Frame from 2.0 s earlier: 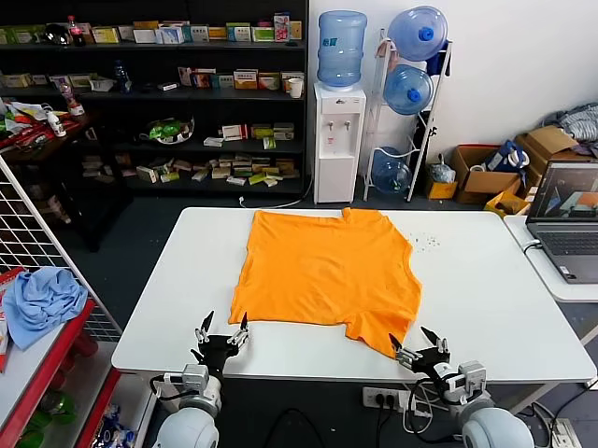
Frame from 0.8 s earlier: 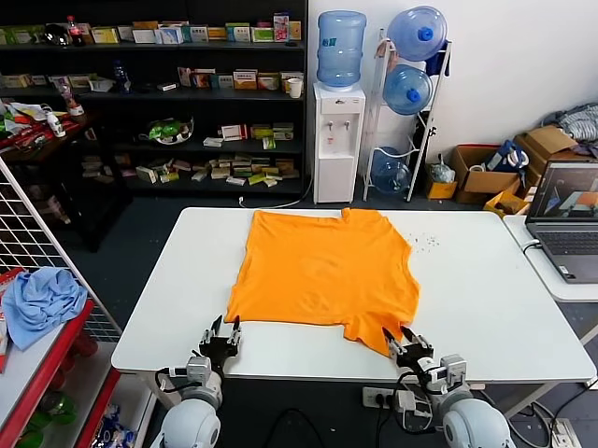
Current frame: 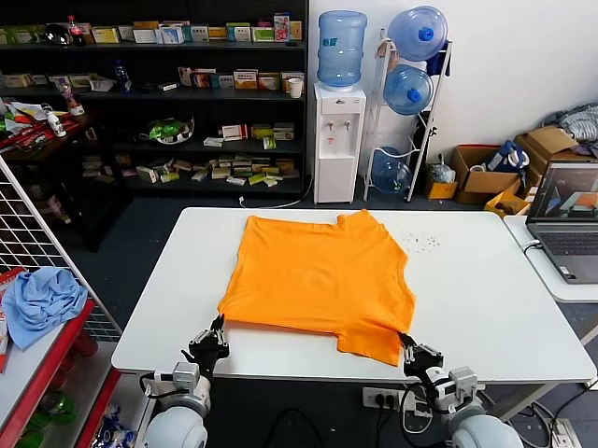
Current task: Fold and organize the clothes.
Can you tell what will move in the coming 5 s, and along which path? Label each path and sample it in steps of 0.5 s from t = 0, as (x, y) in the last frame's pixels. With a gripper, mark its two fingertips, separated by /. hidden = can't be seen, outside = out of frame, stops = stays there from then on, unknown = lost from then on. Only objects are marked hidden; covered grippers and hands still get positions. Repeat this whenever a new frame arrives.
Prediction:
orange T-shirt: (321, 279) (324, 297) (324, 287) (324, 278) (325, 277) (325, 277) (325, 277) (327, 279) (334, 286) (339, 300) (344, 311)
robot's left gripper: (221, 314)/(223, 314) (214, 325)/(217, 325) (221, 314)/(223, 315) (226, 295)/(228, 295) (227, 292)/(238, 295) (214, 301)/(244, 307) (214, 306)/(244, 310) (228, 314)/(240, 315) (231, 319)/(233, 319) (236, 338)/(238, 339) (230, 343)/(248, 348)
robot's right gripper: (404, 334)/(401, 334) (418, 348)/(416, 349) (418, 319)/(415, 320) (414, 291)/(412, 292) (421, 288)/(406, 291) (438, 305)/(405, 312) (429, 316)/(406, 321) (423, 322)/(419, 323) (436, 325)/(434, 326) (453, 343)/(447, 345) (469, 343)/(441, 350)

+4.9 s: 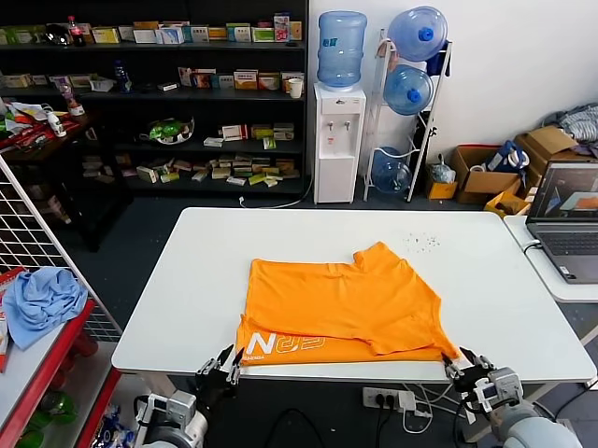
orange T-shirt: (344, 311) (344, 311) (344, 311) (344, 311) (343, 310) (340, 310) (335, 313) (332, 317) (334, 322) (336, 328) (336, 330)
robot's left gripper: (232, 346)/(246, 350) (223, 312)/(257, 321) (229, 271)/(261, 276) (236, 253)/(265, 256) (246, 261)/(264, 263) (252, 269)/(254, 269) (245, 268)/(246, 268) (239, 284)/(241, 284) (241, 318)/(249, 321) (227, 320)/(257, 325) (230, 331)/(254, 331)
robot's right gripper: (466, 348)/(443, 354) (466, 307)/(429, 315) (446, 270)/(414, 273) (428, 256)/(400, 257) (412, 259)/(396, 260) (404, 260)/(401, 260) (410, 255)/(407, 255) (423, 288)/(421, 288) (434, 321)/(425, 323) (444, 327)/(415, 335) (447, 329)/(412, 338)

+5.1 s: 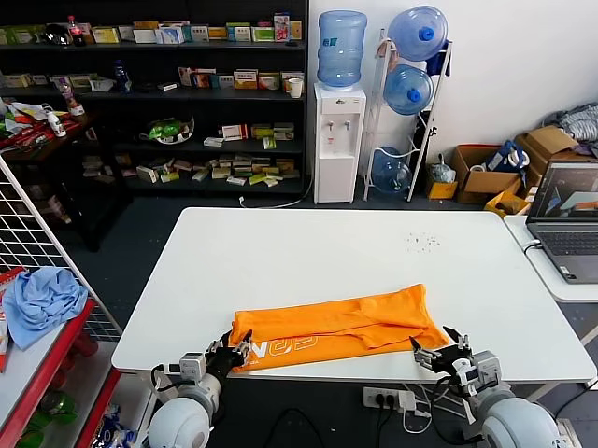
orange T-shirt: (336, 330) (335, 330) (308, 323) (301, 319) (294, 314) (299, 315) (305, 316) stops
robot's left gripper: (232, 332)/(251, 332) (242, 331)/(244, 331) (220, 316)/(222, 316) (175, 288)/(177, 288) (246, 292)/(248, 292) (316, 299)/(319, 299) (325, 290)/(345, 289) (280, 295)/(311, 296) (244, 304)/(273, 307) (245, 307)/(272, 310) (260, 314)/(276, 316)
robot's right gripper: (446, 329)/(412, 338) (445, 325)/(410, 335) (446, 322)/(410, 331) (453, 315)/(416, 323) (459, 311)/(422, 317) (463, 314)/(425, 319) (450, 315)/(413, 320) (443, 314)/(407, 321) stops

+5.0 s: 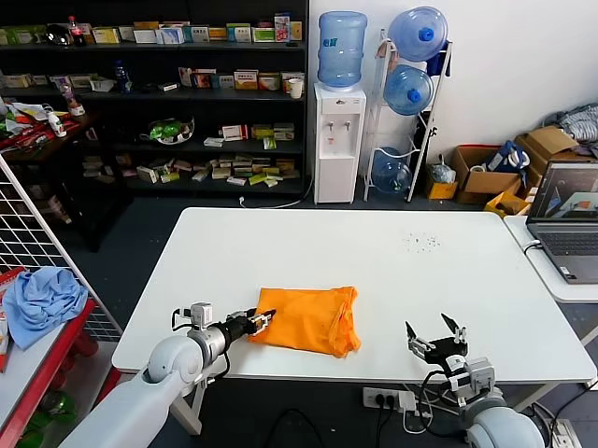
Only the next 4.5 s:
orange T-shirt: (306, 320) (269, 313) (218, 303) (131, 283) (95, 274) (142, 284) (200, 286) (259, 288) (300, 289) (301, 291)
robot's left gripper: (260, 314)/(276, 316) (264, 313)/(267, 313) (185, 295)/(188, 295) (88, 262)/(91, 263) (75, 249)/(78, 250) (140, 262)/(143, 263) (212, 272)/(215, 273) (297, 281)/(300, 281) (336, 275)/(347, 273) (289, 266)/(320, 267)
robot's right gripper: (445, 316)/(409, 324) (442, 312)/(406, 320) (426, 300)/(391, 308) (410, 296)/(376, 304) (405, 296)/(371, 305) (411, 301)/(377, 309) (424, 300)/(389, 309) (452, 299)/(416, 308) (469, 296)/(431, 303) (473, 292)/(435, 298)

